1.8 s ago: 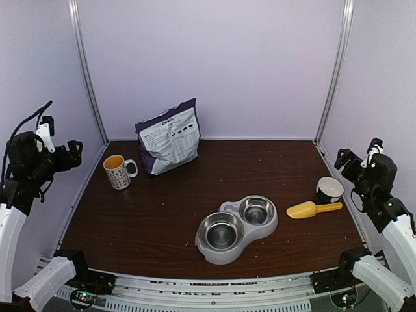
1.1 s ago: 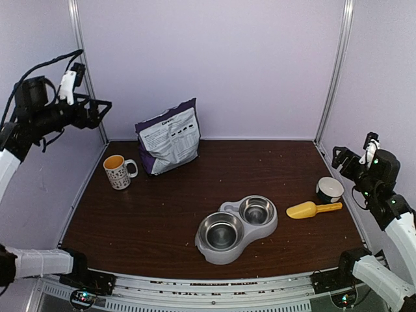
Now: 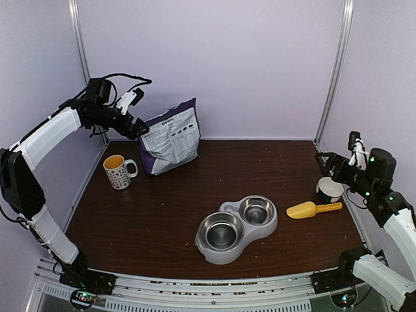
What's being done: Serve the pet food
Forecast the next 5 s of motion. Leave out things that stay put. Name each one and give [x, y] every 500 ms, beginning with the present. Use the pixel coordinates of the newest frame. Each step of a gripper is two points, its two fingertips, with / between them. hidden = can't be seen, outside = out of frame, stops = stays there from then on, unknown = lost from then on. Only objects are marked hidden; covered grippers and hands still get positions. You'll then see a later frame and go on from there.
purple and white pet food bag: [170, 139] [170, 139] [170, 142] [170, 149] [170, 156] [170, 163] [170, 170] [170, 176] [169, 183] [169, 190] [169, 197]
left gripper: [150, 129]/[143, 126] [144, 129]/[142, 127] [147, 133]/[145, 131] [149, 135]/[147, 134] [151, 138]/[149, 136] [152, 140]/[151, 139] [154, 143]/[153, 141] [156, 146]/[155, 144] [158, 148]/[157, 146] [160, 151]/[158, 149] [162, 154]/[160, 151]
right gripper: [316, 155]/[323, 174] [314, 154]/[322, 174] [313, 158]/[320, 175] [299, 159]/[307, 174] [285, 160]/[292, 172] [271, 160]/[278, 171] [257, 161]/[264, 169] [243, 162]/[250, 168] [230, 163]/[236, 166] [216, 164]/[222, 165] [202, 165]/[208, 163]

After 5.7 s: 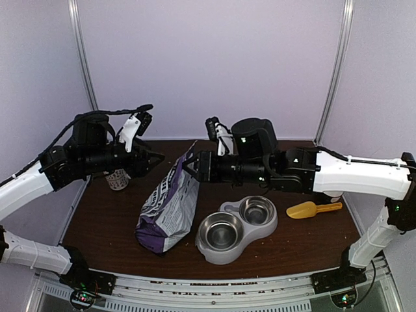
left gripper: [164, 157]/[163, 155] [167, 159]/[166, 157] [170, 161]/[169, 159] [173, 163]/[171, 161] [175, 165]/[174, 163] [178, 168]/[177, 165] [181, 170]/[179, 167] [184, 172]/[182, 170] [186, 174]/[185, 172] stops
right gripper: [182, 166]/[188, 161] [185, 165]/[190, 161] [187, 164]/[193, 160] [190, 163]/[195, 160] [193, 163]/[198, 159] [196, 162]/[200, 159] [198, 161]/[202, 158] [201, 160]/[205, 158] [204, 160]/[207, 157] [206, 160]/[209, 157] [207, 162]/[209, 159]

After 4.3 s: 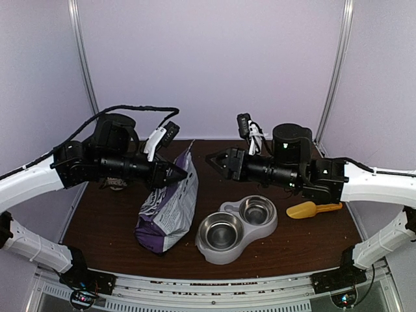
right gripper: [205, 159]/[209, 157] [206, 161]/[209, 159] [207, 163]/[210, 161] [208, 165]/[210, 163] [209, 167]/[210, 165] [208, 168]/[210, 165] [207, 168]/[208, 166] [206, 168]/[207, 166] [204, 168]/[206, 166] stops

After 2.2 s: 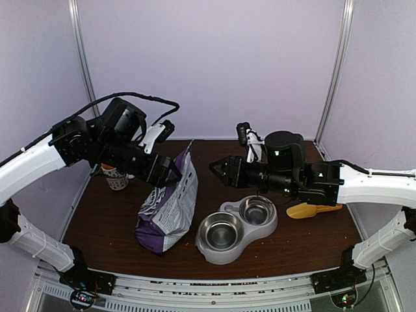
right gripper: [209, 168]/[211, 165] [208, 168]/[209, 165] [207, 168]/[208, 166] [205, 168]/[207, 166] [204, 169]/[206, 166] [203, 169]/[204, 166] [201, 169]/[203, 167] [200, 169]/[202, 167] [199, 169]/[201, 167] stops

